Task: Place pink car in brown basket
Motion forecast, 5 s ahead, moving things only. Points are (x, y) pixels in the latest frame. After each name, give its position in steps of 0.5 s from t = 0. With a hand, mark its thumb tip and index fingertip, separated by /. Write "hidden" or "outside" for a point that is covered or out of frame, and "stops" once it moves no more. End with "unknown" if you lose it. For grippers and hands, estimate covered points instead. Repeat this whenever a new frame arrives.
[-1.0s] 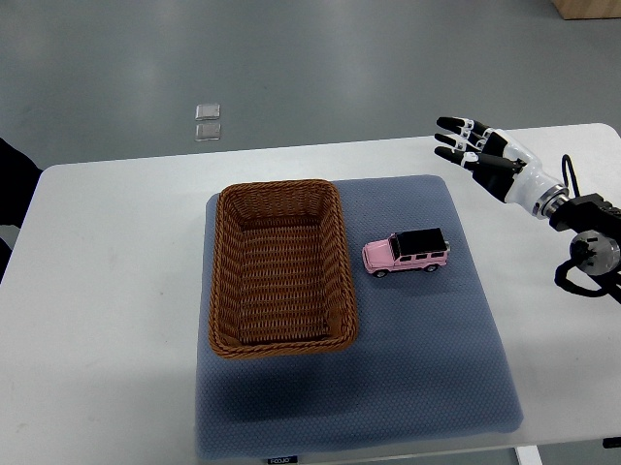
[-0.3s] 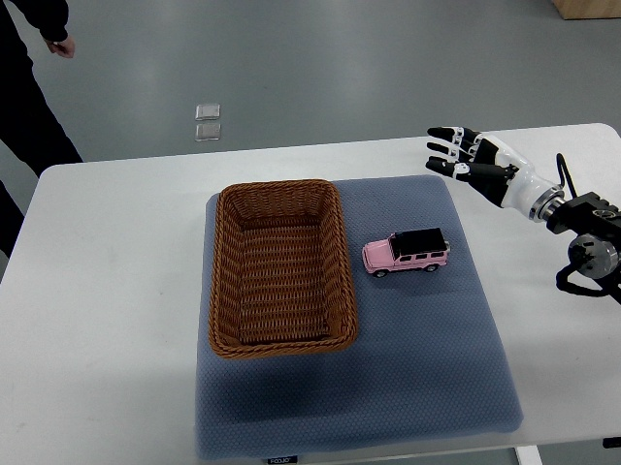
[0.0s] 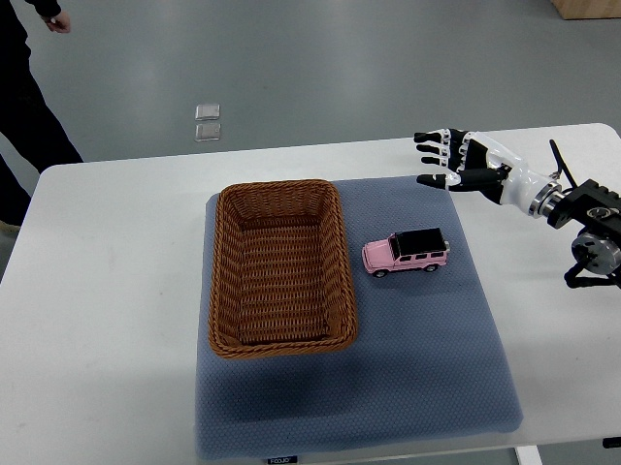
pink toy car: (406, 253) (406, 253) (406, 252) (406, 247) (406, 236) (363, 196) (296, 219) (269, 247) stops
white and black robot hand: (418, 179)/(415, 138) (406, 228)/(388, 185) (413, 263)/(385, 225) (415, 269)/(386, 236) (411, 253)/(387, 224) (370, 213)/(344, 183) (306, 232)/(276, 205) (288, 258)/(252, 228) (321, 212)/(298, 172) (374, 146)/(377, 101) (426, 131)/(443, 98)

